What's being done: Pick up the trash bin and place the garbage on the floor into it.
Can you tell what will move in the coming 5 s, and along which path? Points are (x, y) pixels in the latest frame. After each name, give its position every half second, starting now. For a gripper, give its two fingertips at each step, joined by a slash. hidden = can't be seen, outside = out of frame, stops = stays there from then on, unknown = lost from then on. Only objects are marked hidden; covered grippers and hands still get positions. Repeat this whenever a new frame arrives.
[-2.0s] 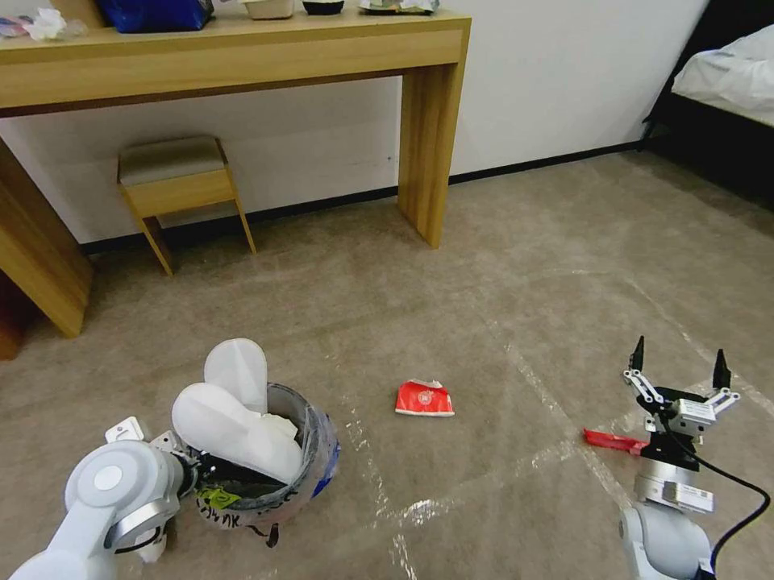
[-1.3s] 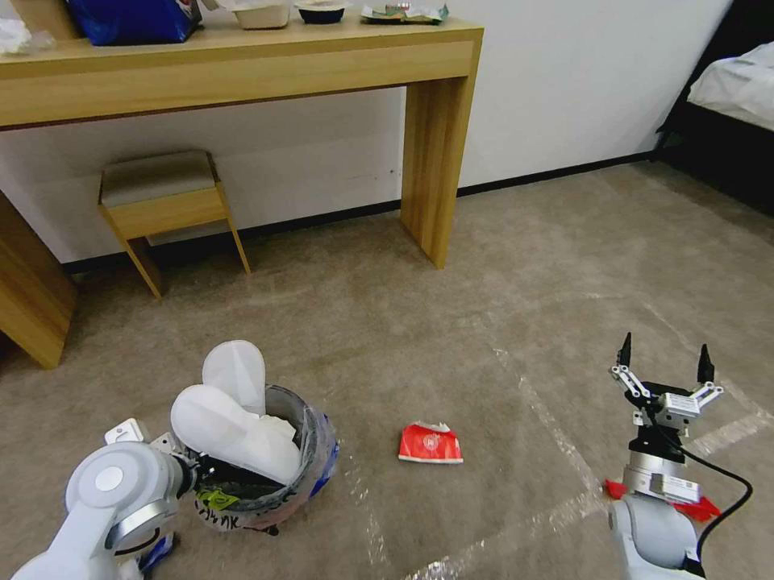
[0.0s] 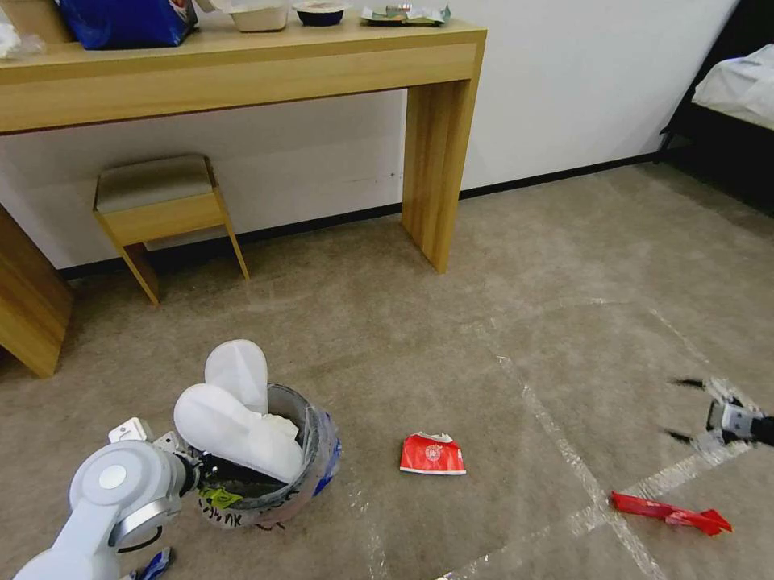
trash bin with plastic liner: (266, 458) (270, 462) (272, 464) (274, 467) (275, 470) (276, 471) (277, 473) (277, 474) (278, 472) stops
robot's left gripper: (211, 474)/(211, 474) (215, 477)/(215, 477) (216, 480)/(216, 479) (219, 484)/(219, 484) (220, 485)/(220, 485) (220, 487)/(220, 487) (222, 488)/(222, 488) (222, 489)/(222, 489) (223, 487)/(224, 487) (226, 484)/(226, 484) (228, 481)/(228, 481)
robot's right gripper: (675, 380)/(663, 427) (682, 456)/(689, 509) (678, 486)/(690, 541) (681, 494)/(679, 543) (692, 496)/(681, 540) (684, 492)/(662, 528) (671, 496)/(647, 528) (664, 495)/(637, 524) (661, 491)/(632, 518) (655, 491)/(627, 518) (653, 494)/(624, 520)

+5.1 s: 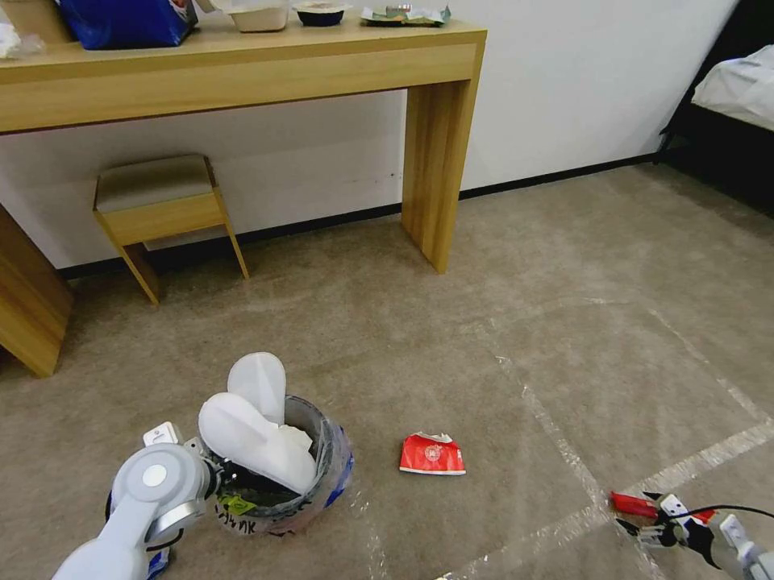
long red wrapper: (670, 514) (670, 514) (670, 514) (669, 514) (667, 514) (664, 512) (659, 507) (660, 506) (666, 510) (663, 503) (664, 468)
robot's left gripper: (228, 481)/(228, 481) (230, 479)/(230, 479) (230, 478)/(231, 478) (230, 478)/(231, 477) (230, 477)/(231, 477) (231, 475)/(232, 475) (234, 470)/(235, 470) (237, 467)/(237, 467) (232, 468)/(232, 468) (228, 475)/(228, 475) (228, 475)/(228, 475)
robot's right gripper: (651, 494)/(622, 520) (648, 495)/(619, 519) (650, 494)/(618, 515) (646, 493)/(614, 513) (645, 494)/(612, 513) (637, 495)/(610, 511) (632, 495)/(608, 507) (629, 486)/(608, 497) (634, 487)/(630, 489) (630, 480)/(630, 480) (632, 442)/(632, 443)

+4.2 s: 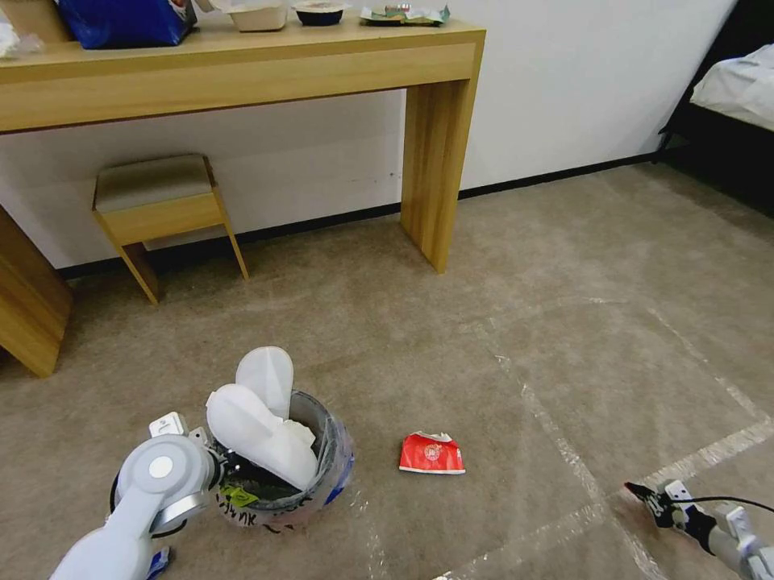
trash bin with plastic liner: (283, 460) (281, 462) (281, 463) (281, 464) (280, 463) (279, 462) (282, 450) (285, 439) (285, 440) (282, 439) (279, 439)
long red wrapper: (668, 511) (659, 498) (668, 448) (671, 404) (634, 350) (597, 297) (537, 288) (476, 278) (391, 291) (291, 313) (233, 354)
robot's left gripper: (230, 471)/(230, 471) (228, 474)/(228, 474) (229, 475)/(229, 475) (228, 481)/(229, 481) (228, 481)/(228, 481) (227, 475)/(227, 475) (210, 463)/(211, 463) (225, 447)/(225, 447) (228, 453)/(228, 453) stops
robot's right gripper: (633, 484)/(633, 485) (627, 475)/(627, 475) (638, 423)/(638, 423) (648, 377)/(648, 377) (648, 343)/(648, 344) (583, 260)/(583, 260) (545, 244)/(544, 244) (487, 238)/(487, 238) (373, 266)/(372, 266) (261, 290)/(261, 290) (193, 342)/(193, 342)

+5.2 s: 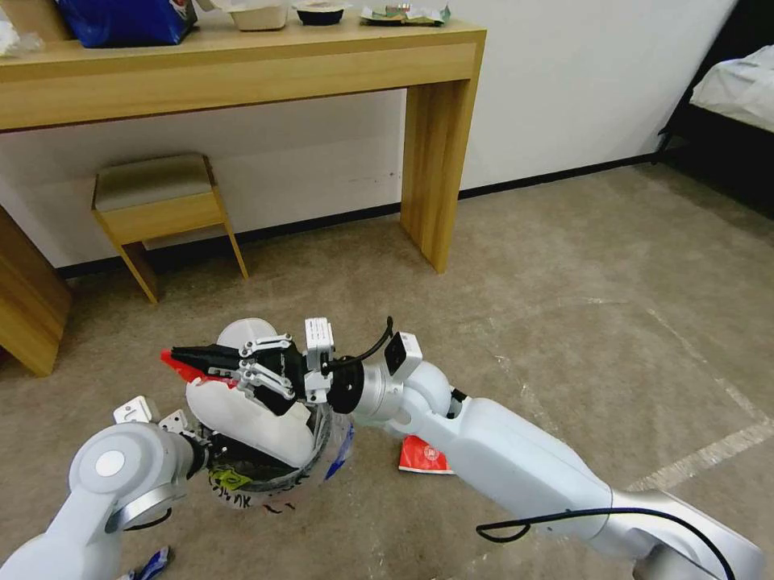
trash bin with plastic liner: (277, 439) (275, 437) (275, 434) (275, 430) (277, 430) (276, 430) (276, 430) (278, 433) (278, 435) (286, 427) (289, 423)
long red wrapper: (214, 372) (248, 388) (269, 401) (278, 407) (277, 404) (276, 412) (279, 434) (286, 457) (288, 462) (294, 454) (297, 452)
robot's right gripper: (186, 357)/(186, 357) (224, 373)/(224, 373) (244, 392)/(244, 392) (254, 398)/(254, 398) (254, 389)/(249, 400) (265, 372)/(247, 408) (276, 345)/(254, 392) (372, 209)/(351, 254) (477, 207)/(444, 233) (494, 304)/(476, 343) (463, 386)/(462, 431)

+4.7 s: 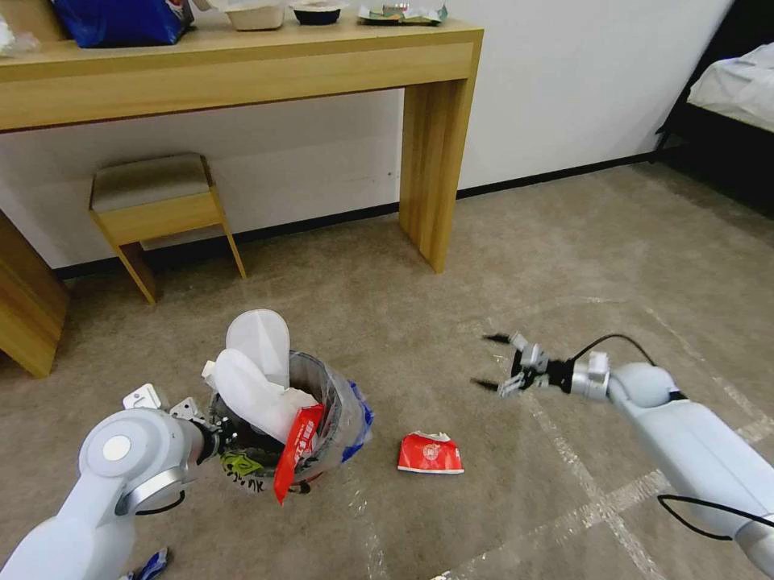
flattened red paper cup: (432, 454) (432, 454) (432, 454) (432, 454) (432, 454) (436, 453) (441, 455) (441, 459) (441, 461) (442, 462) (448, 429)
robot's right gripper: (484, 341)/(474, 384) (455, 401)/(456, 446) (443, 418)/(448, 463) (432, 419)/(433, 461) (429, 428)/(425, 467) (445, 439)/(440, 477) (456, 431)/(449, 467) (457, 434)/(449, 469) (444, 441)/(438, 465) (448, 449)/(447, 454) (452, 425)/(452, 425)

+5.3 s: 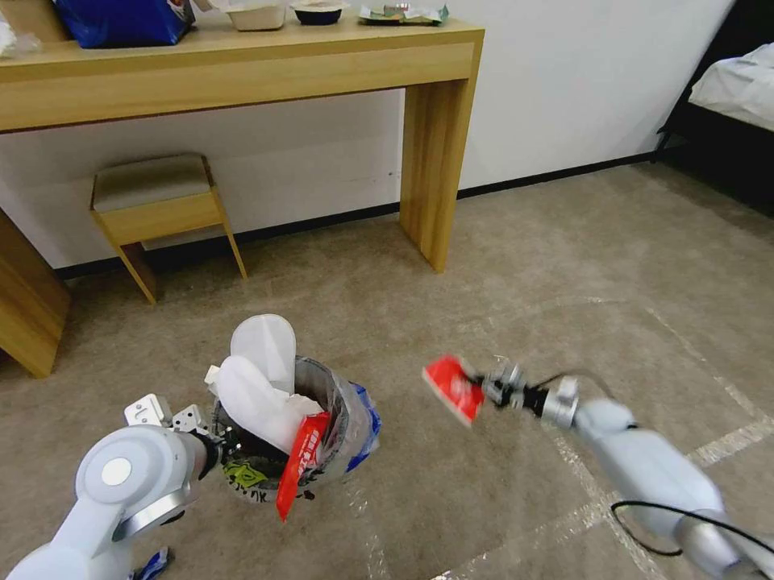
long red wrapper: (302, 462) (303, 461) (307, 459) (307, 460) (310, 460) (314, 459) (319, 458) (324, 457) (323, 452) (323, 458) (323, 459)
flattened red paper cup: (455, 388) (417, 295) (343, 266) (281, 356) (270, 395) (275, 398) (279, 401) (284, 404) (291, 403) (296, 408) (298, 408)
robot's right gripper: (465, 369)/(465, 369) (482, 245)/(482, 245) (355, 259)/(355, 259) (296, 342)/(296, 343) (289, 368)/(289, 368) (270, 389)/(270, 390) (283, 389)/(283, 389) (293, 381)/(292, 386) (294, 355)/(286, 387) (304, 327)/(292, 378) (311, 299)/(297, 352)

